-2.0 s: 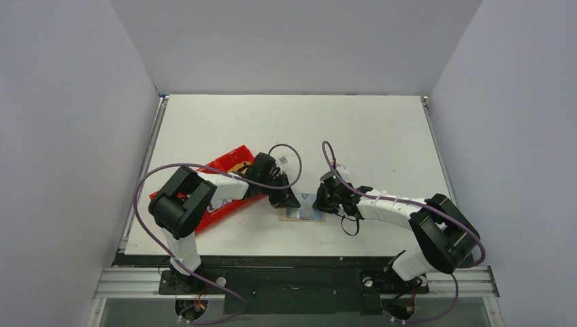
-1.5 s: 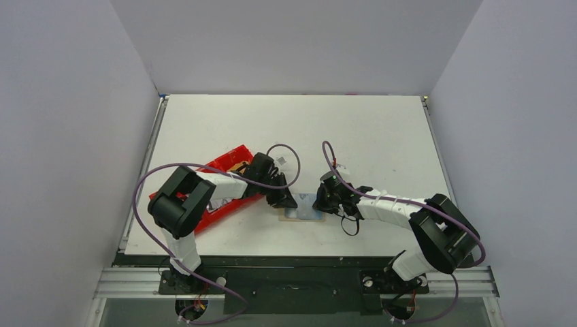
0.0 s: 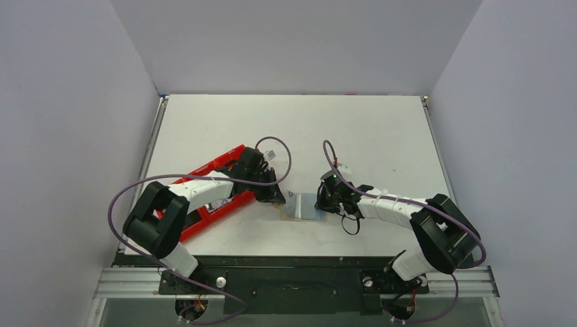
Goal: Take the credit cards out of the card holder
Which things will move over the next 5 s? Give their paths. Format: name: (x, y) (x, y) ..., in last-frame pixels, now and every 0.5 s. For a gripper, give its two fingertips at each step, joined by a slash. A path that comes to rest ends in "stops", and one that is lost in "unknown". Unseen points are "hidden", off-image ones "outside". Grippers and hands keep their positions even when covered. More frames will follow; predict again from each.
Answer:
silver credit card: (291, 203) (293, 194) (298, 178) (299, 176) (298, 177) (297, 177) (294, 178) (288, 183) (251, 188) (217, 192) (218, 192)
robot's left gripper: (285, 201)/(285, 201) (286, 194)/(286, 194) (292, 176)/(292, 176) (292, 176)/(292, 176) (291, 178)/(293, 176) (292, 180)/(293, 177) (294, 178)/(294, 178) (291, 183)/(291, 183) (247, 177)/(247, 177) (214, 189)/(214, 189) (213, 189)/(216, 187)
robot's right gripper: (316, 205)/(316, 205) (308, 191)/(318, 195) (301, 179)/(307, 184) (304, 175)/(304, 175) (302, 172)/(302, 172) (301, 172)/(301, 172) (299, 175)/(299, 175) (303, 176)/(308, 183) (315, 185)/(324, 191) stops

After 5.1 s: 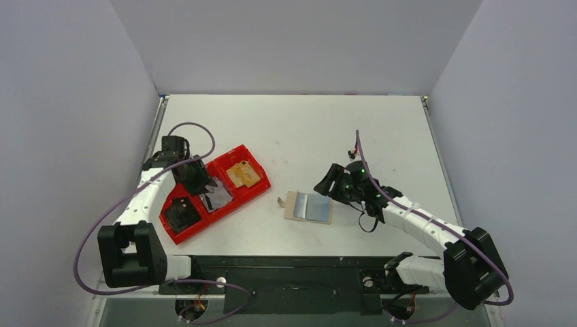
robot's left gripper: (209, 190)/(215, 186) (216, 178)/(227, 173) (266, 190)/(277, 190) (277, 198)/(285, 199) (281, 199)/(281, 199) (280, 189)/(280, 189) (293, 192)/(293, 192) (311, 197)/(311, 197) (320, 199)/(320, 199) (323, 208)/(324, 208) (322, 205)/(328, 204)
robot's right gripper: (316, 188)/(326, 193) (318, 189)/(328, 194) (324, 194)/(335, 199) (328, 200)/(339, 205) (328, 205)/(339, 209) (317, 204)/(326, 208) (312, 202)/(316, 204) (311, 201)/(315, 203) (327, 195)/(332, 199) (334, 199)/(340, 203) (335, 199)/(341, 203)

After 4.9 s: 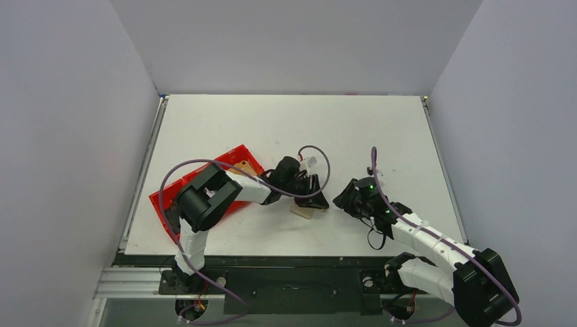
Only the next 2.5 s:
robot's left gripper: (323, 206)/(328, 205) (321, 200)/(329, 199) (318, 192)/(327, 192) (280, 162)/(293, 160) (247, 169)/(262, 166) (242, 170)/(258, 167)
robot's right gripper: (335, 200)/(341, 204) (335, 196)/(341, 200) (333, 192)/(342, 197) (331, 184)/(343, 191) (330, 177)/(342, 183) (330, 173)/(342, 179)

